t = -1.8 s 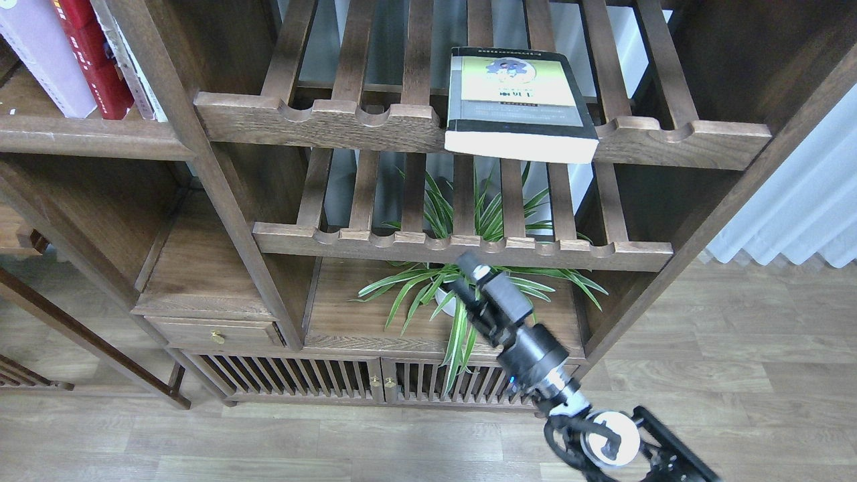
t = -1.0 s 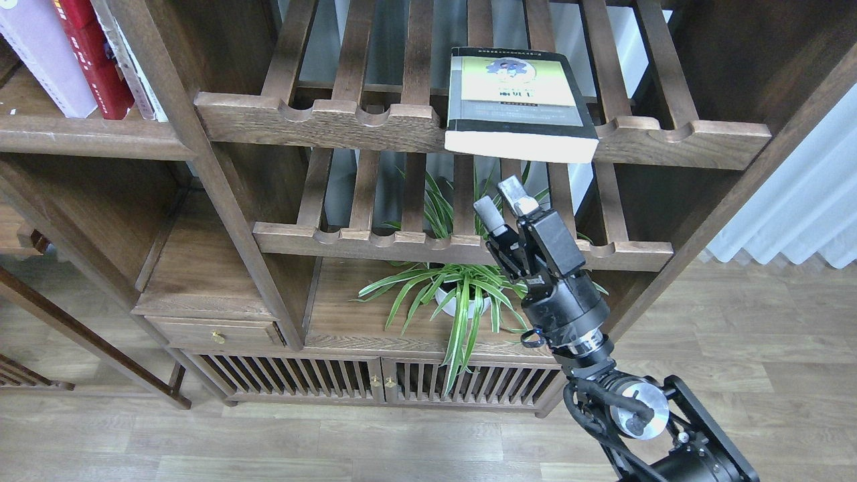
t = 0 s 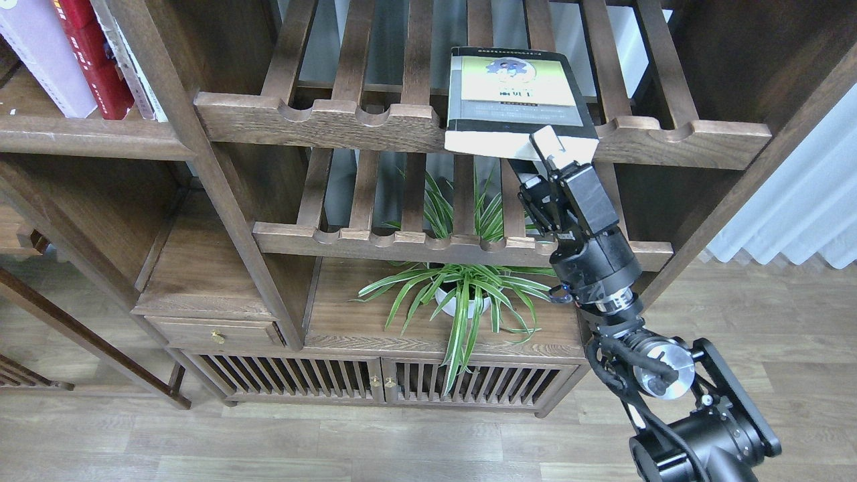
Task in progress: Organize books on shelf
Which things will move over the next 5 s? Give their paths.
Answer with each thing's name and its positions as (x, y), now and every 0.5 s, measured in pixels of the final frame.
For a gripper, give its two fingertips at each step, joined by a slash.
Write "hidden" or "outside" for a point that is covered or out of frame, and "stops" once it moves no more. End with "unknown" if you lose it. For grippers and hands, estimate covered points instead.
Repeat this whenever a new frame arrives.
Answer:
black book with pale green cover panel: (520, 103) (520, 103) (520, 103) (520, 103) (518, 103) (516, 81) (451, 130) (410, 196) (378, 264) (345, 331) (343, 345)
robot's left gripper: outside/(33, 234) outside/(31, 234) outside/(31, 234) outside/(30, 235) outside/(27, 232) outside/(25, 233) outside/(49, 235) (54, 249)/(128, 278) (133, 283)/(195, 313) (188, 294)/(246, 323) (220, 293)/(278, 324)
robot's right gripper: (554, 118)/(486, 157) (552, 112)/(484, 151) (553, 103)/(487, 142) (545, 104)/(494, 134) (532, 119)/(504, 136) (518, 127)/(514, 129) (464, 185)/(459, 188) (413, 278)/(408, 282) (383, 322)/(378, 327) (358, 372)/(351, 381) (356, 386)/(349, 395)

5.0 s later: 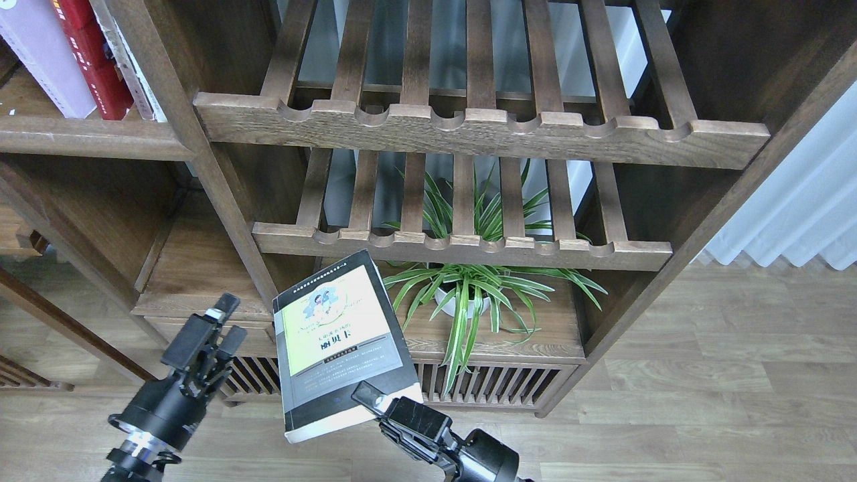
black book with pale green cover panel: (343, 345) (341, 351) (343, 352) (344, 353) (341, 357) (329, 359) (266, 339) (164, 278) (66, 199) (9, 136) (11, 87)
robot's left gripper: (221, 294)/(279, 324) (265, 306)/(320, 337) (283, 294)/(335, 320) (312, 304)/(335, 317) (316, 326)/(322, 330) (304, 333)/(309, 337) (243, 302)/(250, 307) (98, 205)/(108, 212) (3, 133)/(16, 143) outside outside
robot's right gripper: (356, 386)/(349, 395) (353, 390)/(347, 399) (351, 393)/(345, 402) (349, 395)/(343, 405) (353, 388)/(346, 398) (374, 360)/(342, 410) (384, 362)/(344, 428) (388, 367)/(348, 432) (391, 374)/(352, 437) stops

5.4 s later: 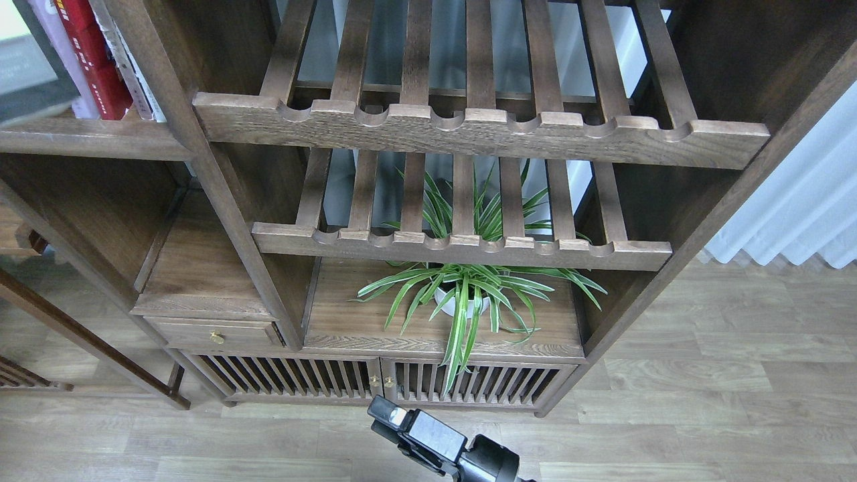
black book with pale green cover panel: (13, 48) (13, 14) (25, 5) (29, 4) (27, 6) hidden (27, 1) (29, 1) (31, 2) (38, 15) (47, 32)
lavender book: (54, 44) (62, 46) (79, 49) stops

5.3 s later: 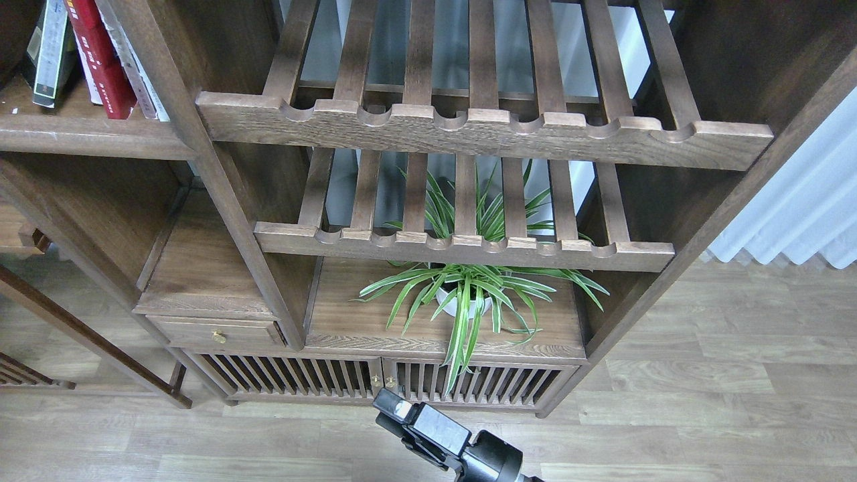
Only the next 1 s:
robot's left gripper: outside outside outside/(46, 119)

